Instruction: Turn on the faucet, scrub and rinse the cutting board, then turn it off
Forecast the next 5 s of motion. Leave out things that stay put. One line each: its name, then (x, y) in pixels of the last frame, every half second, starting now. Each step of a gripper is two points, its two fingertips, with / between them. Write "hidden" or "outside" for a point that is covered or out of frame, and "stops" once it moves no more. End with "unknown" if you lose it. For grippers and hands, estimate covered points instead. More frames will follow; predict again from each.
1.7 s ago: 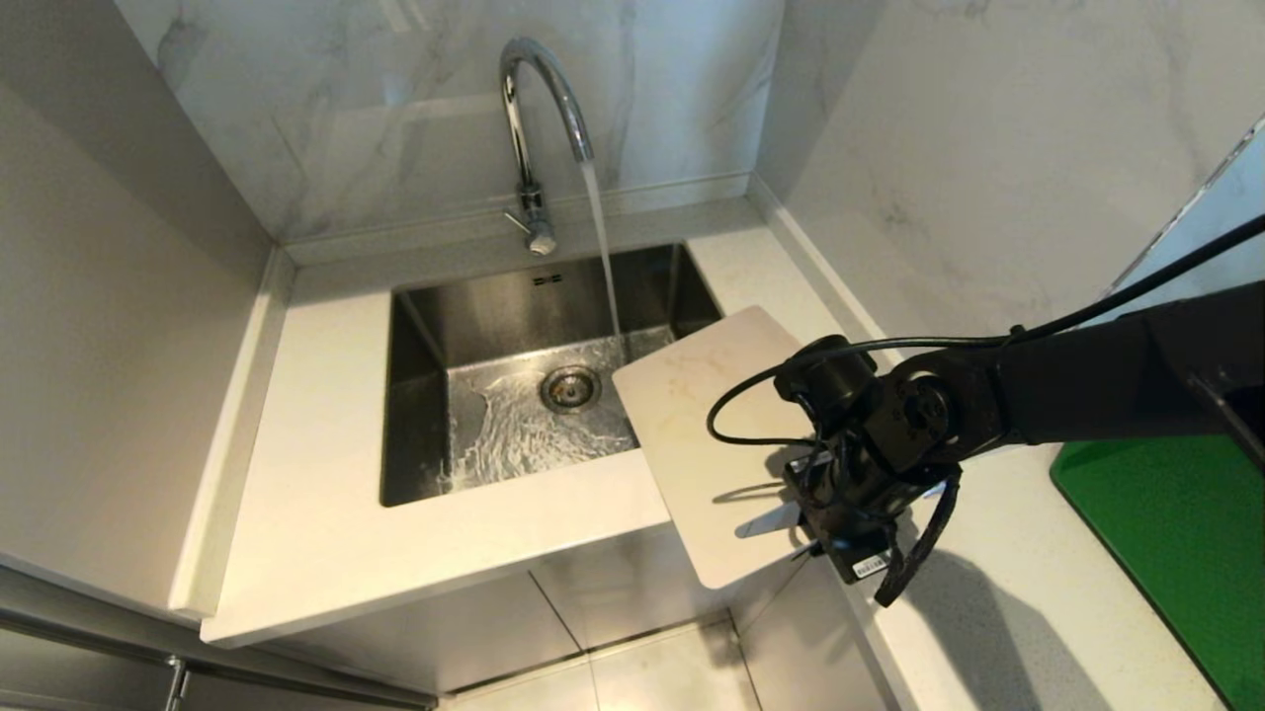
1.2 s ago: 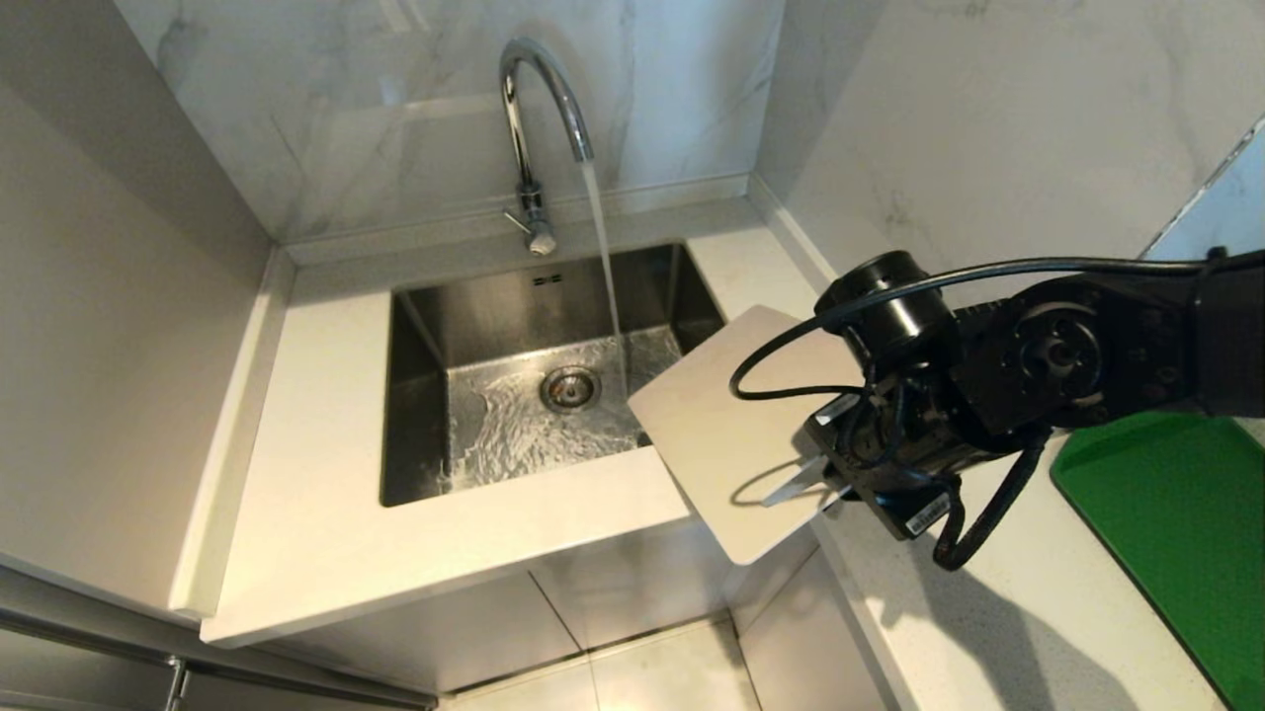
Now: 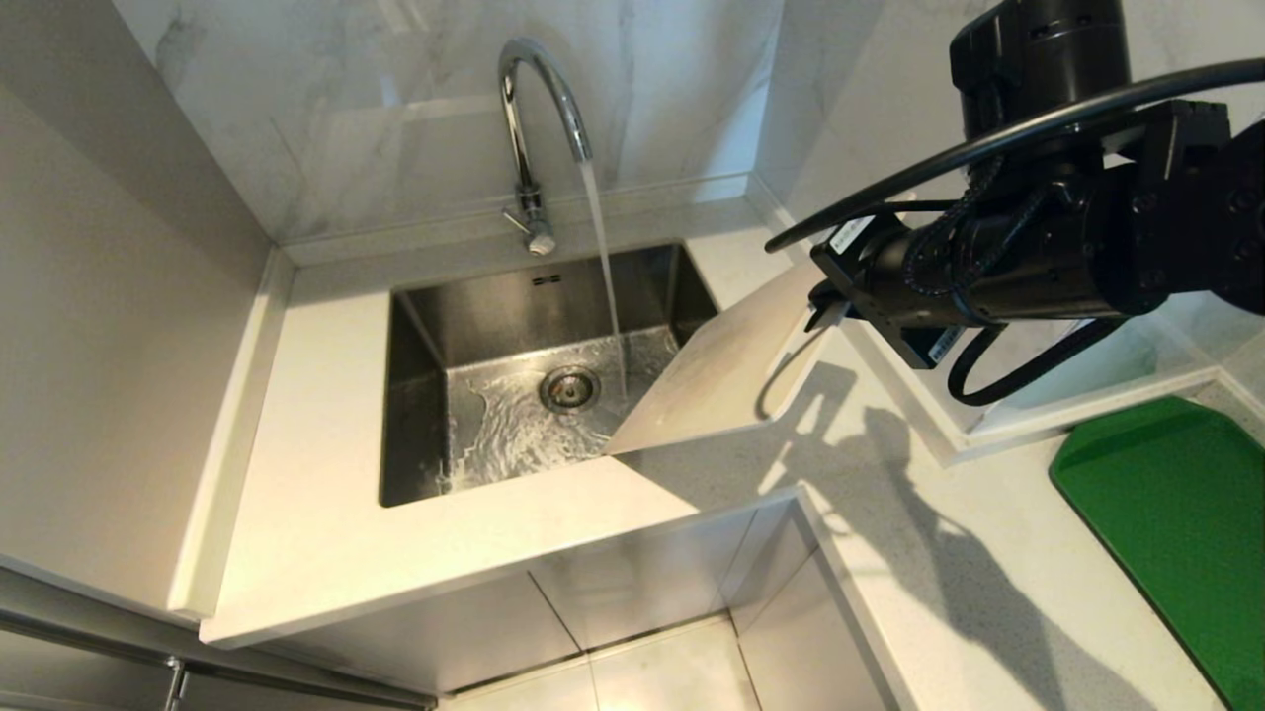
beige cutting board: (737, 363) (750, 349) (751, 304) (758, 301) (765, 304) (773, 304) (773, 311) (767, 322) (748, 340) (729, 358) (708, 386)
robot's right gripper: (818, 295)/(823, 300) (838, 273)/(843, 279) (852, 215)/(857, 222) (864, 205)/(869, 213) (872, 207)/(877, 215) (877, 204)/(882, 211) (877, 205)/(882, 213) (877, 209)/(882, 217) (877, 211)/(882, 218) (859, 225)/(864, 232) (791, 292)/(796, 298)

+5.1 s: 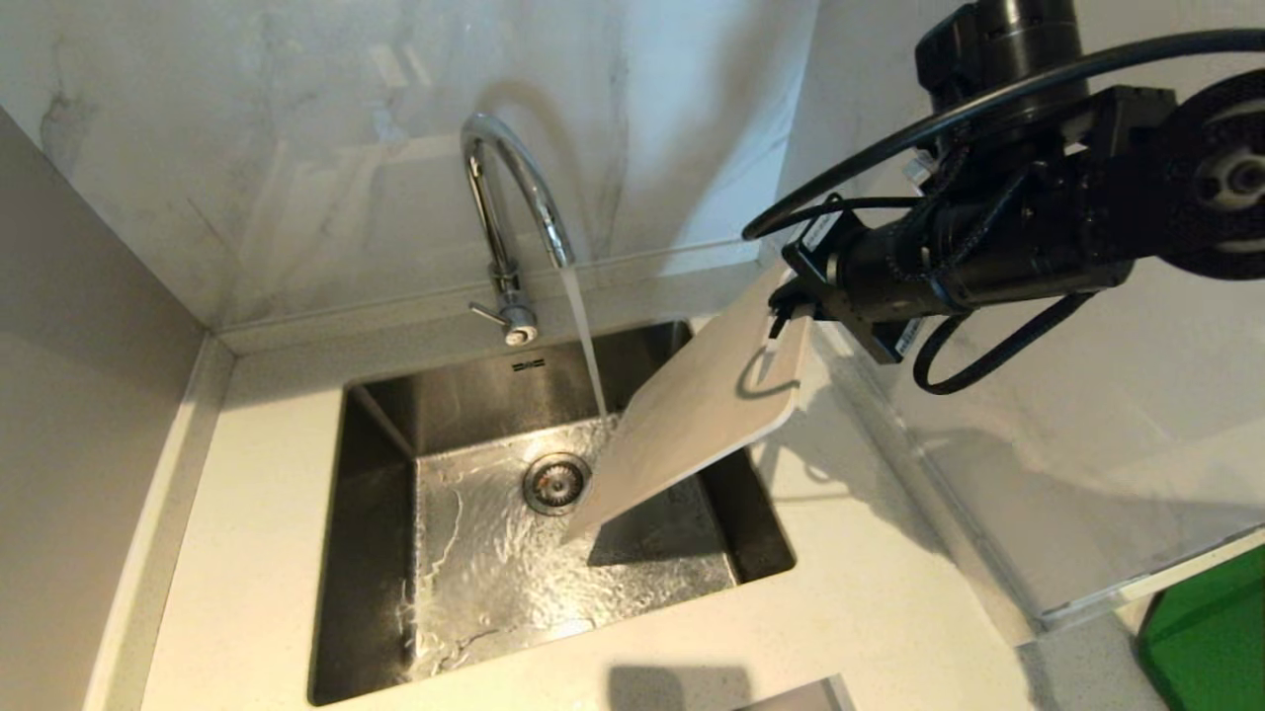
beige cutting board: (702, 397) (658, 376) (632, 391) (632, 384) (690, 396) (758, 418) (800, 419) (803, 422) (816, 407) (830, 402) (822, 394)
yellow and green sponge: hidden hidden hidden hidden hidden hidden hidden hidden hidden (141, 406) (426, 332)
robot's left gripper: outside outside outside outside outside outside outside outside outside (186, 417)/(187, 418) (453, 359)/(454, 359)
robot's right gripper: (778, 299)/(783, 305) (735, 285)/(739, 290) (701, 297)/(705, 301) (699, 291)/(703, 296) (761, 294)/(766, 299) (846, 307)/(852, 314) (870, 312)/(877, 317) (866, 312)/(873, 317) (892, 291)/(899, 297) (910, 279)/(917, 285) (914, 268)/(920, 275)

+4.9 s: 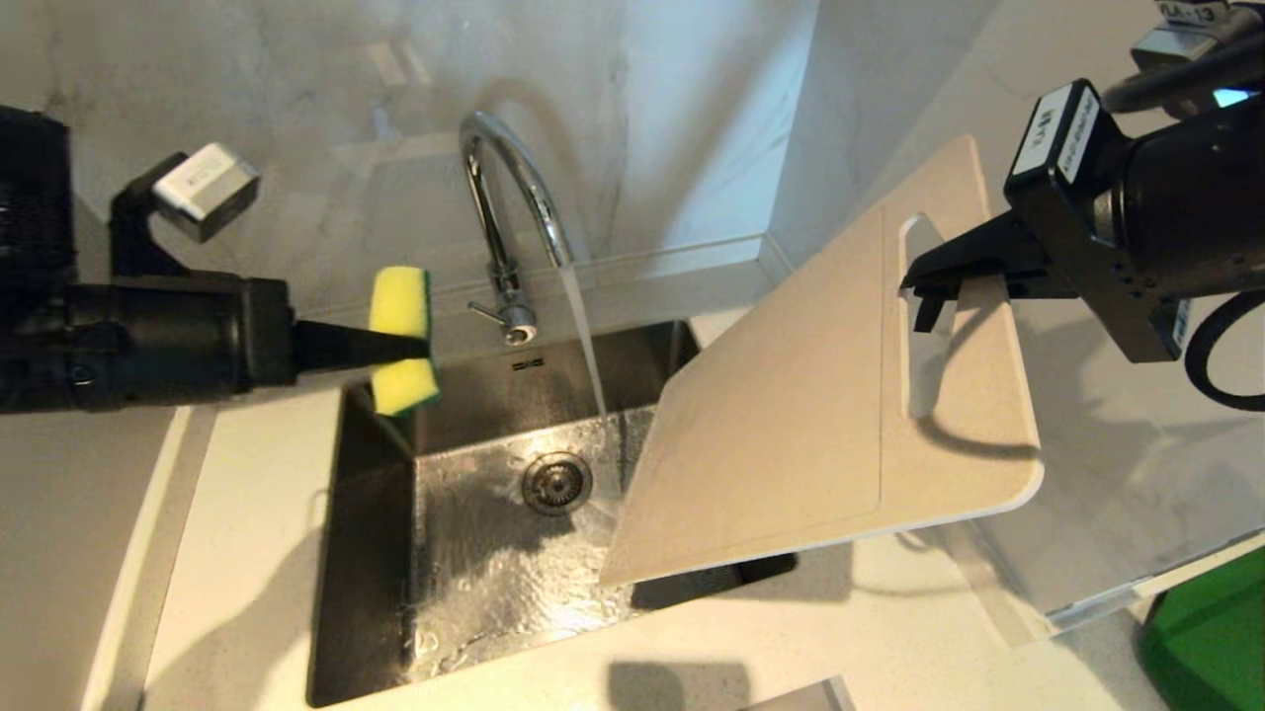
beige cutting board: (822, 395) (817, 386) (830, 374) (845, 362) (841, 358) (841, 355) (854, 352) (868, 353) (877, 355) (878, 359) (851, 375)
yellow and green sponge: (403, 340) (575, 284) (647, 321) (711, 364) (640, 445) (601, 425) (625, 316) (647, 269) (636, 335) (606, 398) (503, 434)
robot's left gripper: (425, 361)/(427, 360) (593, 310)/(594, 309) (724, 308)/(727, 307) (729, 382)/(731, 381) (643, 461)/(645, 461) (594, 484)/(596, 484) (622, 304)/(625, 303) (687, 274)/(689, 273) (697, 346)/(699, 346) (612, 412)/(614, 412) (516, 449)/(518, 449)
robot's right gripper: (914, 272)/(920, 279) (905, 255)/(911, 262) (910, 241)/(916, 248) (911, 221)/(918, 230) (910, 209)/(917, 219) (917, 205)/(924, 215) (936, 196)/(943, 206) (950, 177)/(956, 189) (954, 170)/(960, 182) (946, 175)/(952, 187) (931, 201)/(938, 213)

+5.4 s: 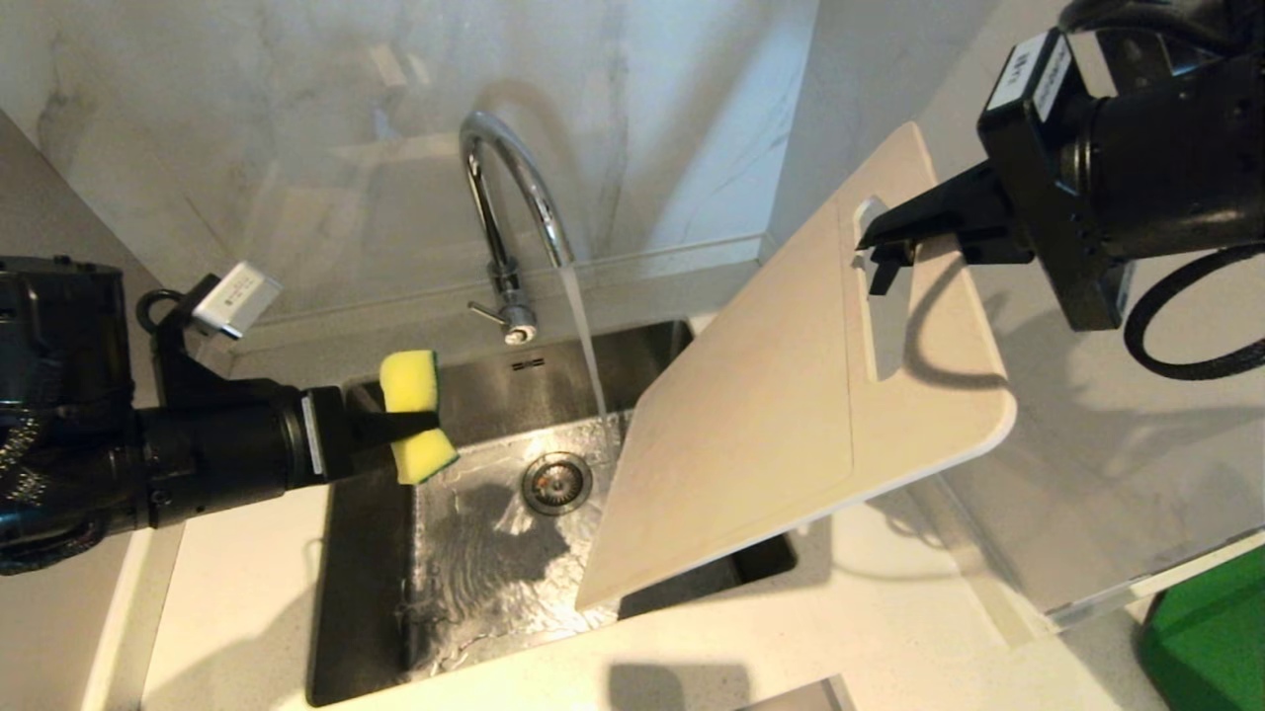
beige cutting board: (808, 387) (707, 372) (663, 382) (634, 378) (643, 361) (703, 334) (775, 317) (860, 322) (861, 411) (853, 475) (823, 511)
yellow and green sponge: (415, 417) (367, 352) (336, 311) (317, 310) (307, 317) (303, 315) (302, 316) (307, 322) stops
robot's left gripper: (437, 433)/(439, 432) (396, 375)/(397, 375) (371, 328)/(372, 327) (355, 344)/(357, 343) (345, 345)/(346, 344) (342, 349)/(344, 348) (342, 341)/(344, 339) (345, 346)/(347, 345) stops
robot's right gripper: (871, 236)/(878, 246) (780, 252)/(786, 260) (719, 284)/(724, 290) (691, 261)/(695, 267) (695, 269)/(700, 275) (745, 238)/(750, 246) (874, 163)/(880, 175) (961, 153)/(967, 167) (946, 244)/(952, 256) (933, 365)/(941, 374) (915, 419)/(923, 426)

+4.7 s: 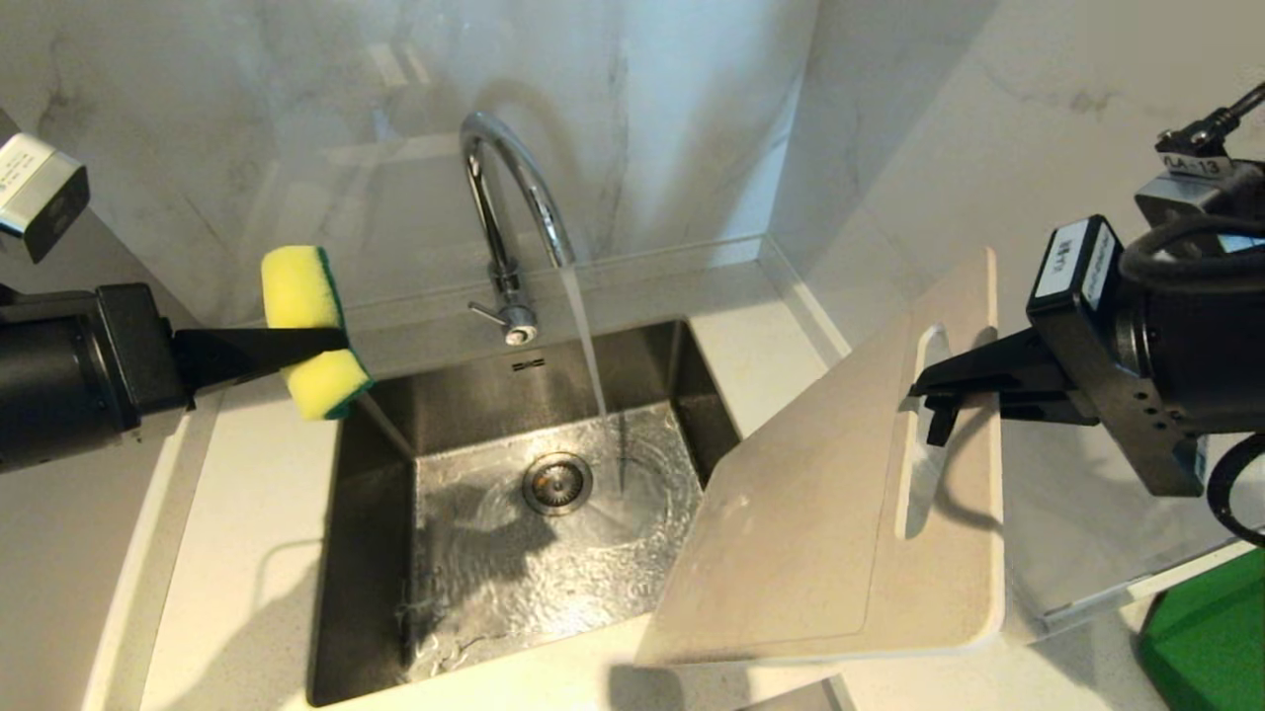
beige cutting board: (844, 492) (806, 528) (798, 569) (780, 596) (771, 628) (729, 631) (719, 610) (723, 595) (726, 581) (745, 578) (775, 584)
yellow and green sponge: (312, 332) (309, 331) (312, 344) (309, 351) (302, 363) (302, 380) (297, 391) (282, 405) (268, 419) (266, 429) (271, 435)
robot's left gripper: (351, 355)/(352, 354) (348, 355)/(349, 354) (350, 367)/(352, 366) (346, 371)/(348, 370) (340, 384)/(342, 384) (339, 399)/(341, 398) (334, 409)/(335, 408) (311, 438)/(313, 438) (304, 441)/(305, 440) (306, 444)/(307, 444) (312, 458)/(314, 458)
robot's right gripper: (924, 380)/(931, 389) (903, 436)/(909, 443) (932, 494)/(940, 499) (964, 585)/(977, 588) (980, 644)/(996, 648) (917, 620)/(932, 624) (906, 615)/(921, 620) (905, 602)/(918, 608) (888, 597)/(938, 615) (888, 576)/(975, 603) (943, 609)/(1058, 652)

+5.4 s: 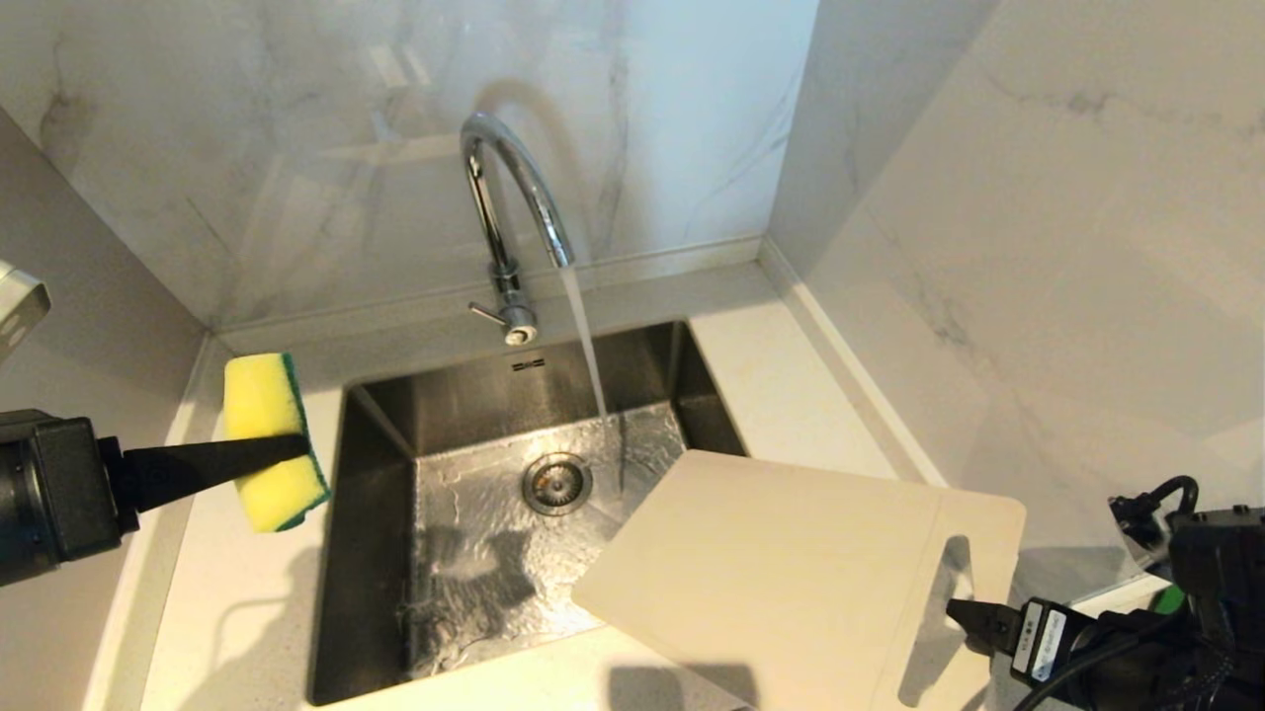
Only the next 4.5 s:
beige cutting board: (798, 589) (750, 586) (721, 585) stops
yellow and green sponge: (275, 440) (276, 453) (281, 458) (292, 448) (302, 430) (303, 419) stops
robot's left gripper: (313, 458)/(315, 457) (311, 477)/(313, 477) (319, 477)/(320, 477) (331, 464)/(332, 464) (342, 442)/(344, 442) stops
robot's right gripper: (954, 605)/(1075, 654) (979, 569)/(1092, 645) (963, 552)/(1064, 611) (966, 546)/(976, 551) (965, 472)/(968, 473) (972, 471)/(976, 472) (960, 503)/(963, 501) (1039, 492)/(1042, 491) (1132, 525)/(1136, 526) (1172, 674)/(1176, 674)

